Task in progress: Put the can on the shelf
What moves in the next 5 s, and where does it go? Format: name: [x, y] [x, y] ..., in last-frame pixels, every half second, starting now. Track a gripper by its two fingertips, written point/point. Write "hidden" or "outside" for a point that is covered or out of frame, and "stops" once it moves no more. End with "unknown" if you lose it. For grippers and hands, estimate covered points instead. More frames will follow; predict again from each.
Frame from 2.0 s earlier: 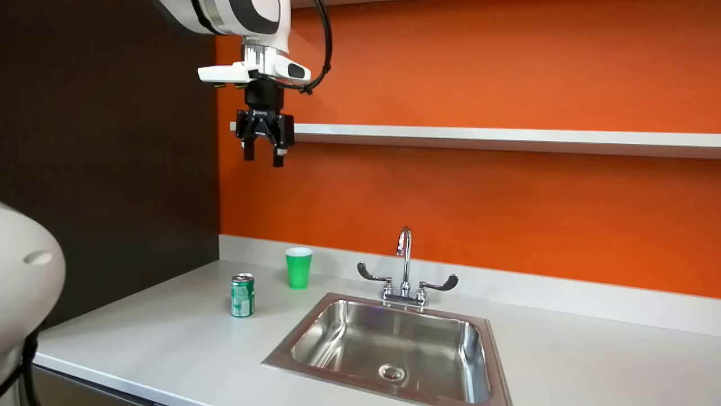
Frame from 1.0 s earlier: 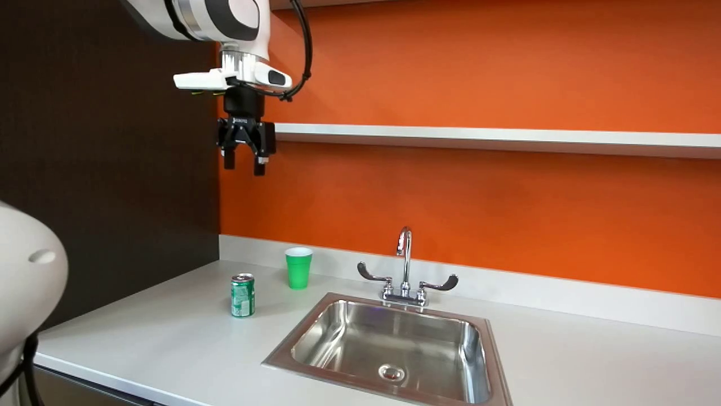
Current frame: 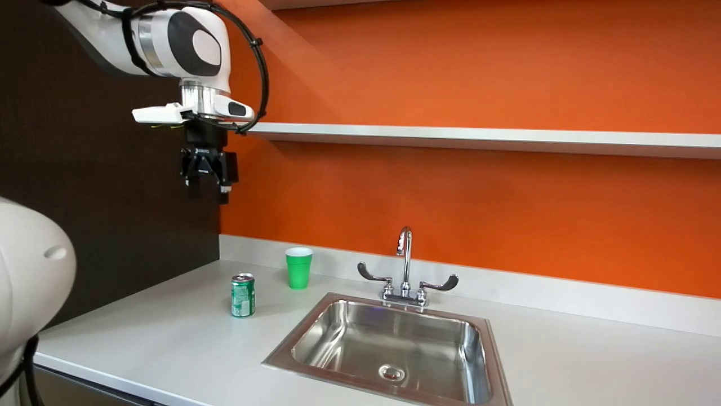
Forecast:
gripper: [224, 204]/[196, 199] [231, 219]/[205, 211] [235, 239]/[210, 231] [237, 258]/[211, 251] [235, 281]/[209, 274] [234, 296]/[207, 289] [238, 300]/[212, 292] [241, 300]/[215, 292] [244, 295]/[219, 287] [249, 290]/[224, 281] [253, 288]/[229, 279]

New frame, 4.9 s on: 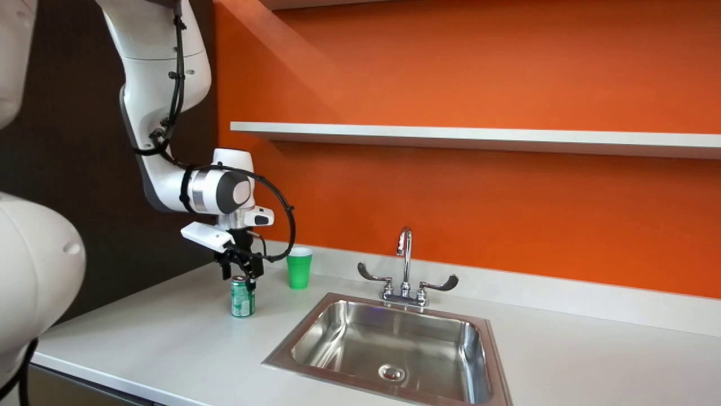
green soda can: [242, 295] [242, 295] [242, 295] [241, 294] [243, 290] [248, 273] [240, 241] [235, 199] [239, 153] [242, 115] [245, 83]
gripper: [252, 289]/[227, 279] [255, 288]/[231, 279] [256, 288]/[231, 279] [251, 290]/[235, 284] [253, 290]/[237, 283] [257, 269]/[242, 264] [250, 237]/[235, 233] [243, 194]/[228, 190] [250, 144]/[235, 139] [252, 107]/[237, 103] [255, 75]/[239, 72]

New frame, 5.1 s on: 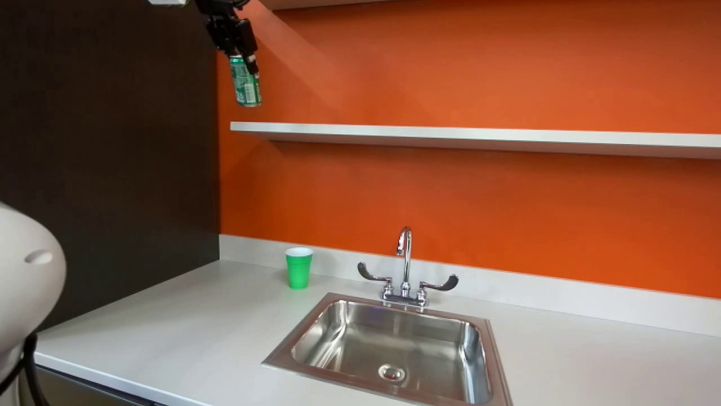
green soda can: [246, 80] [261, 82] [274, 88] [283, 96] [288, 99] [292, 104] stops
gripper: [256, 71]/[241, 70] [270, 69]/[255, 68] [285, 80]/[272, 80] [291, 89]/[278, 89] [298, 93]/[286, 93] [303, 98]/[290, 98] [305, 99]/[293, 100] [309, 98]/[292, 98] [307, 93]/[290, 94] [300, 92]/[282, 93] [289, 87]/[268, 89]

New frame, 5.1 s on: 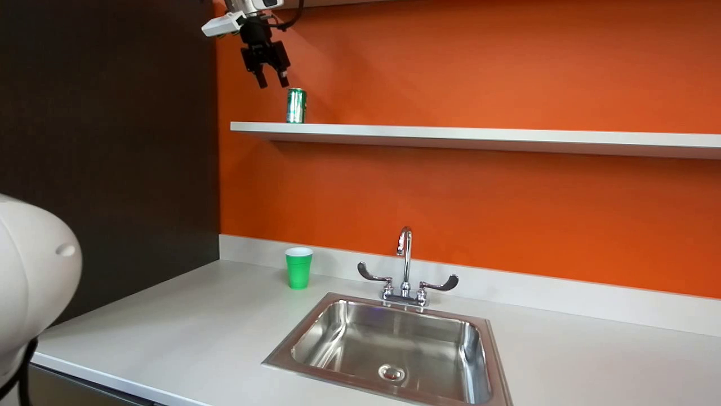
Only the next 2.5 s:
gripper: [286, 86]/[265, 88] [270, 86]/[242, 88] [266, 107]/[234, 110] [255, 147]/[222, 145] [250, 179]/[215, 177] unknown

